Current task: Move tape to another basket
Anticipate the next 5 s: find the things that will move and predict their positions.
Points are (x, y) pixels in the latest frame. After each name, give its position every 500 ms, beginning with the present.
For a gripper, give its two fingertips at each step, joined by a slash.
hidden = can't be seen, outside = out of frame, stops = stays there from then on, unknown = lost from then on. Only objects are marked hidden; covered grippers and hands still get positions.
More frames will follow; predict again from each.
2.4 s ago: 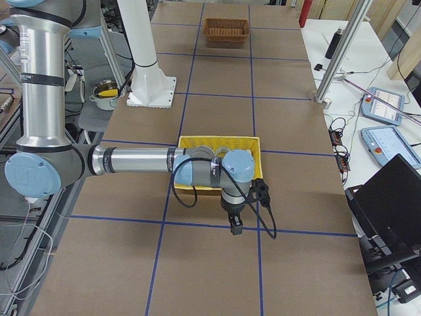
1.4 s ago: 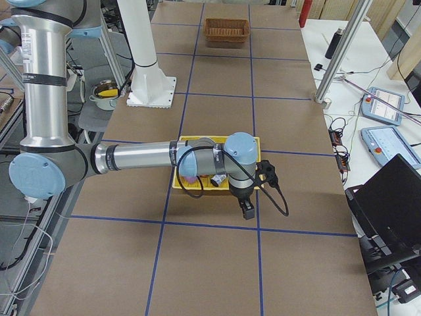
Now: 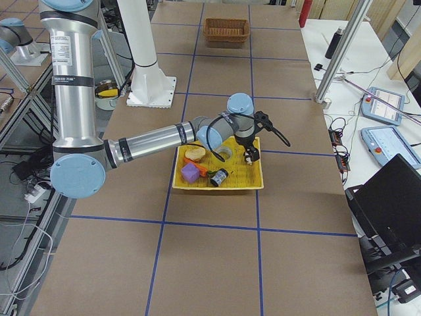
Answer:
yellow tape roll: (224, 153) (224, 153) (224, 153) (224, 153) (229, 146) (239, 133) (249, 121) (248, 104) (243, 85) (240, 75) (237, 66)
right gripper (near arm): (255, 160)/(253, 157) (248, 162)/(244, 157) (240, 163)/(235, 157) (235, 162)/(232, 158) (239, 152)/(237, 150) (249, 137)/(247, 135) (259, 123)/(256, 120) (257, 105)/(255, 103) (251, 87)/(249, 84) (247, 77)/(245, 74) (243, 67)/(241, 65)
left gripper (far arm): outside outside outside outside outside outside outside outside (247, 4)/(249, 4) (249, 15)/(252, 14) (250, 26)/(255, 24)

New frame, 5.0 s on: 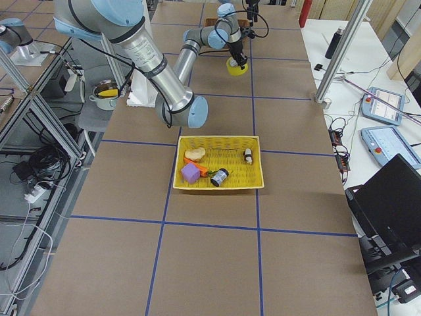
yellow tape roll: (237, 66) (235, 58) (233, 50) (234, 49) (235, 48) (235, 47) (234, 45) stops
right gripper (near arm): (243, 67)/(241, 65) (241, 61)/(239, 58) (238, 54)/(236, 51) (239, 54)/(237, 51) (240, 54)/(238, 51) (240, 54)/(238, 51) (239, 54)/(237, 51) (237, 54)/(236, 51) (236, 53)/(234, 51) (236, 57)/(236, 55) (237, 62)/(238, 59)
left gripper (far arm): (250, 26)/(255, 24) (247, 32)/(252, 31) (245, 39)/(250, 38) (241, 37)/(247, 36) (238, 35)/(243, 35) (236, 35)/(241, 35) (234, 36)/(239, 36) stops

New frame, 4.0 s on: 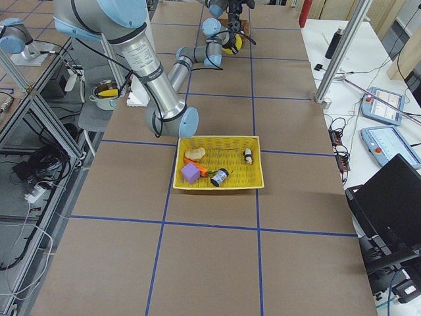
yellow tape roll: (232, 43) (232, 44) (233, 44) (234, 41) (233, 31) (231, 21) (232, 22) (235, 25) (237, 28) (234, 28) (231, 28)
right gripper (near arm): (236, 53)/(234, 51) (236, 57)/(236, 55) (237, 62)/(238, 59) (244, 71)/(247, 68) (258, 87)/(261, 85) (273, 104)/(276, 102) (277, 108)/(279, 106) (278, 109)/(281, 107) (280, 111)/(283, 109) (285, 135)/(286, 132) (289, 159)/(289, 155)
left gripper (far arm): (233, 36)/(236, 36) (233, 36)/(236, 36) (234, 37)/(237, 37) (235, 34)/(237, 34) (234, 24)/(235, 24) (231, 15)/(233, 15) (230, 15)/(233, 15) (230, 16)/(232, 16) (230, 18)/(232, 18) outside outside

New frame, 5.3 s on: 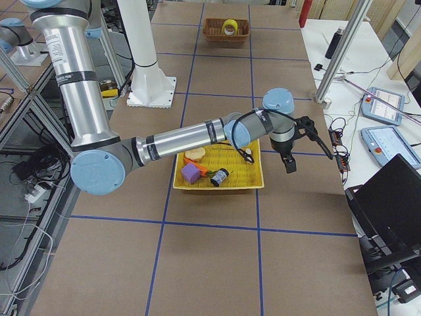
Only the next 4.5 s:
right gripper (near arm): (291, 172)/(291, 168) (276, 213)/(274, 208) (267, 227)/(264, 222) (258, 237)/(255, 233) (253, 242)/(250, 237) (251, 243)/(248, 238) (252, 245)/(250, 241) stops

